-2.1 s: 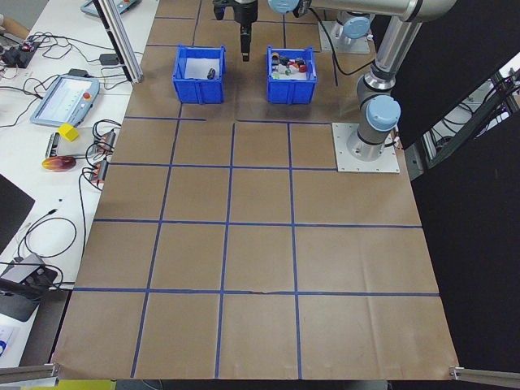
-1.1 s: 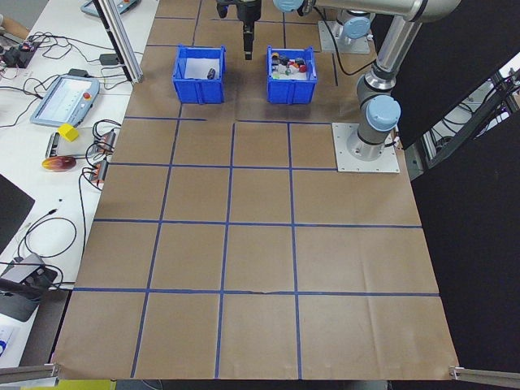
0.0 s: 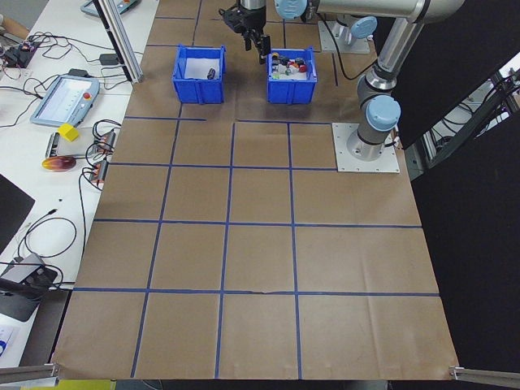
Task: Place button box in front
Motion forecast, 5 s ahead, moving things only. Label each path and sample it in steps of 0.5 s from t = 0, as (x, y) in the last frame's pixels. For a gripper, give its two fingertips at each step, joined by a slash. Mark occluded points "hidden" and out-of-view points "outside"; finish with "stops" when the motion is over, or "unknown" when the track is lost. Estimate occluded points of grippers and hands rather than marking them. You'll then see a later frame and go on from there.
blue bin with white liner and black part: (199, 75) (199, 75) (199, 75) (199, 75) (199, 74) (195, 68) (192, 61) (189, 36) (191, 11) (208, 9) (225, 8)
blue bin of colored buttons: (291, 76) (291, 76) (291, 76) (291, 76) (291, 76) (291, 76) (291, 76) (291, 76) (285, 74) (265, 71) (245, 67)
left gripper: outside outside (206, 54)/(228, 55) (209, 59)/(230, 60) (212, 67)/(232, 67) (212, 62)/(226, 62) (212, 57)/(220, 57) outside outside outside outside
right gripper: (248, 50)/(262, 63) (259, 51)/(277, 60) (270, 52)/(291, 57) (280, 54)/(302, 57) (288, 57)/(310, 60) (294, 61)/(315, 62) (299, 65)/(320, 65) (303, 69)/(321, 69) (300, 71)/(313, 70) (282, 67)/(293, 67) (264, 62)/(273, 63)

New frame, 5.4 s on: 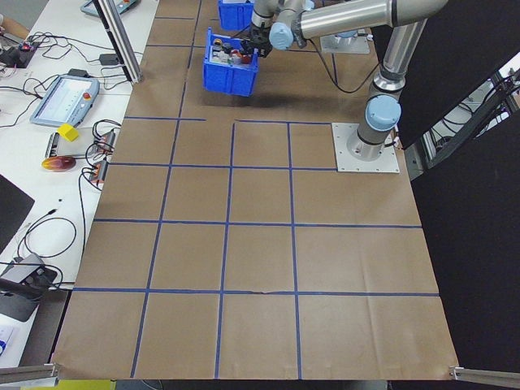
blue bin with white liner and black part: (237, 7) (242, 4) (247, 3) (250, 3) (254, 9) (258, 22) (263, 34) (267, 46) (270, 59) (273, 66) (275, 67)
blue bin of colored buttons: (231, 64) (216, 66) (203, 68) stops
left gripper: outside outside outside outside outside outside outside (285, 39)/(291, 40) (289, 52)/(295, 53) (290, 58)/(298, 59) (289, 57)/(301, 58)
right gripper: (250, 59)/(258, 60) (236, 61)/(242, 62) (222, 63)/(228, 64) (219, 64)/(230, 65) (220, 61)/(234, 64) (228, 53)/(243, 61) (236, 45)/(252, 57) (242, 43)/(255, 57) (247, 48)/(251, 62) stops

